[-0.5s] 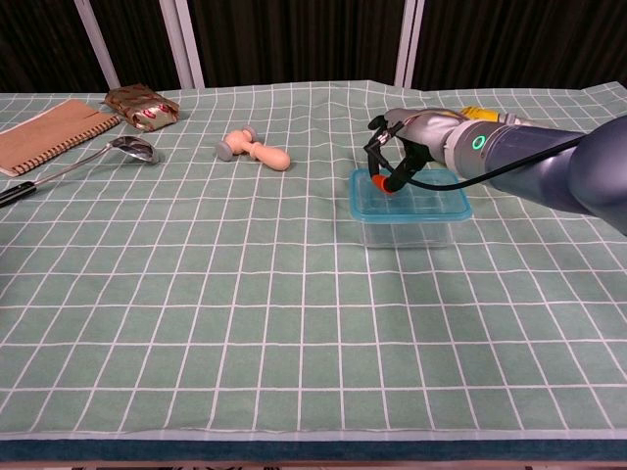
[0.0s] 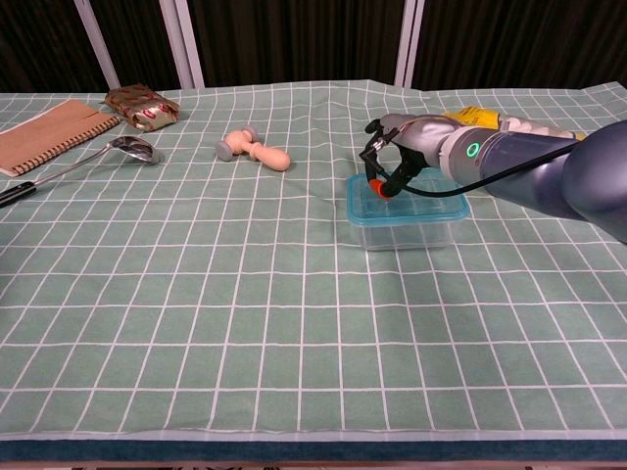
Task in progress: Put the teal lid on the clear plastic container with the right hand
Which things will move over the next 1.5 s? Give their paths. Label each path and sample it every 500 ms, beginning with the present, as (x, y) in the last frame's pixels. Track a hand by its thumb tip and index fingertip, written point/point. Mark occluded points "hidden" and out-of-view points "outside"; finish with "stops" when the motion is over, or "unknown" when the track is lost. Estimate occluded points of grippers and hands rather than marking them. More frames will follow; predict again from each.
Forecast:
robot hand: (370, 182)/(375, 187) (379, 154)/(369, 110) (413, 136)/(400, 61) outside

